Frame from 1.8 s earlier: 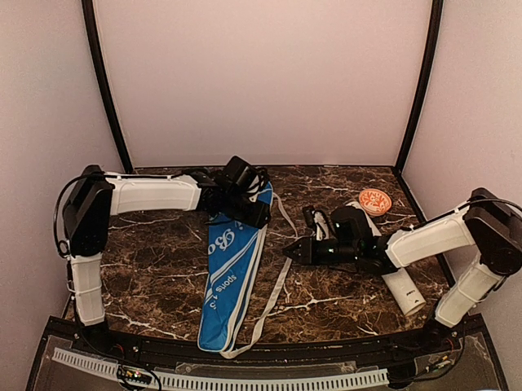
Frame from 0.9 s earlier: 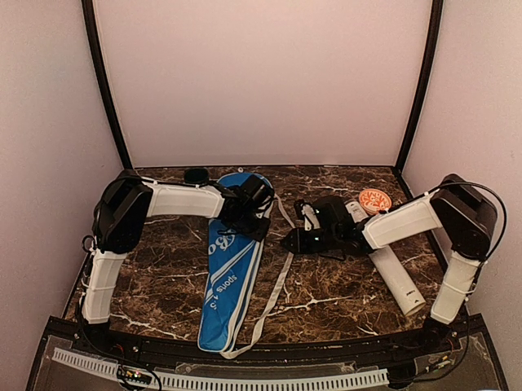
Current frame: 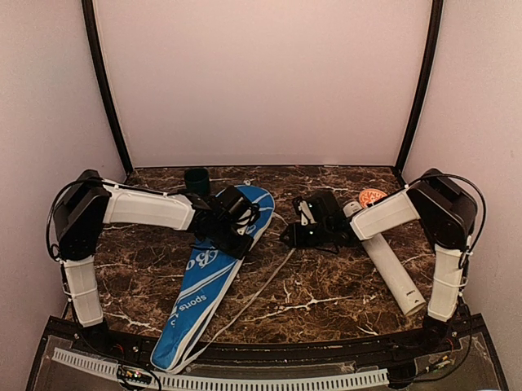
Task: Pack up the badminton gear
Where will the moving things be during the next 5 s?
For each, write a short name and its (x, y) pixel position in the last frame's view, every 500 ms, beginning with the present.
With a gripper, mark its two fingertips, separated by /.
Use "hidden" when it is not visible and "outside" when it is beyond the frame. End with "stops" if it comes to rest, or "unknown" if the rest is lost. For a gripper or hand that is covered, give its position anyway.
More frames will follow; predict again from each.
blue badminton racket bag: (216, 270) (216, 273) (216, 276) (219, 277) (219, 278) (220, 277) (225, 273) (230, 269) stops
robot's left gripper: (246, 253)/(247, 253) (241, 257)/(242, 257) (245, 261)/(245, 262) (247, 264)/(247, 264) (248, 265)/(249, 266) (248, 265)/(249, 265) (256, 260)/(257, 260) (257, 249)/(265, 252) (256, 256)/(257, 256) (262, 256)/(262, 256) (261, 254)/(262, 254)
robot's right gripper: (282, 237)/(291, 237) (284, 240)/(292, 238) (282, 238)/(290, 235) (286, 235)/(292, 232) (285, 233)/(289, 231) (286, 235)/(287, 235) (278, 249)/(278, 249) (280, 256)/(280, 255) (280, 255)/(281, 255) (273, 262)/(274, 262) (261, 272)/(262, 272)

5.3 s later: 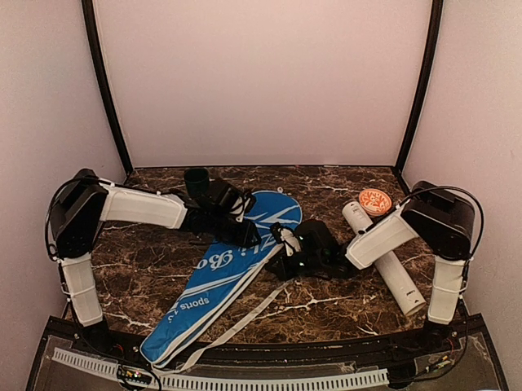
blue badminton racket bag: (227, 269) (236, 256) (241, 253) (245, 251) (250, 248) (259, 241) (264, 236) (260, 240) (258, 242) (256, 245) (253, 249)
robot's left gripper: (250, 240)/(259, 241) (202, 262)/(216, 265) (213, 269)/(223, 271) (221, 265)/(227, 265) (216, 265)/(227, 265) (211, 270)/(223, 274) (236, 290)/(246, 295) (229, 293)/(239, 313) (239, 316)/(242, 338) (246, 317)/(247, 337) (247, 322)/(248, 345)
robot's right gripper: (268, 266)/(268, 266) (275, 249)/(276, 249) (274, 248)/(274, 248) (263, 260)/(264, 259) (262, 270)/(263, 270) (278, 249)/(278, 248) (278, 244)/(278, 244) (281, 248)/(281, 248) (280, 249)/(281, 248) (278, 255)/(278, 254) (275, 259)/(275, 259)

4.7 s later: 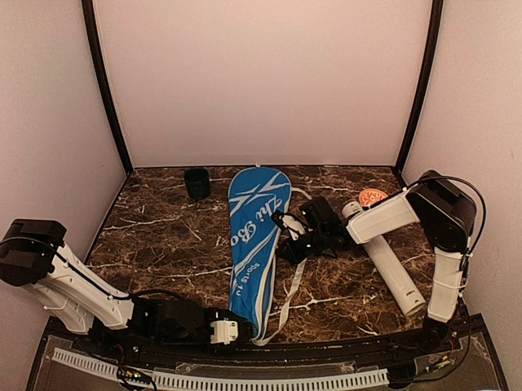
blue badminton racket bag: (255, 246) (252, 250) (251, 251) (259, 250) (266, 246) (273, 238) (277, 233) (277, 234) (277, 236) (280, 236) (281, 237)
robot's left gripper: (245, 319)/(247, 339) (248, 324)/(248, 347) (246, 330)/(246, 349) (247, 328)/(248, 344) (246, 323)/(247, 339) (248, 307)/(252, 322) (249, 304)/(255, 318) (246, 304)/(253, 318) (232, 303)/(240, 321) (238, 307)/(241, 329) (259, 311)/(260, 326)
robot's right gripper: (277, 256)/(277, 256) (275, 260)/(275, 260) (275, 261)/(275, 261) (279, 267)/(279, 267) (274, 266)/(274, 266) (281, 298)/(281, 298) (271, 320)/(271, 319) (266, 329)/(266, 329) (261, 323)/(262, 323) (276, 327)/(276, 327) (275, 331)/(275, 330)

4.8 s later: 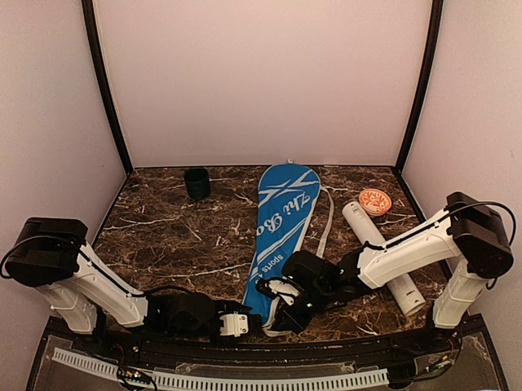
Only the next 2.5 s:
robot's left gripper: (251, 309)/(253, 329) (259, 312)/(261, 325) (254, 310)/(257, 329) (237, 290)/(248, 327) (189, 217)/(213, 222) (166, 240)/(189, 233)
robot's right gripper: (275, 329)/(276, 329) (273, 338)/(273, 338) (271, 343)/(278, 335) (277, 285)/(297, 271) (316, 208)/(338, 212) (343, 226)/(367, 232)

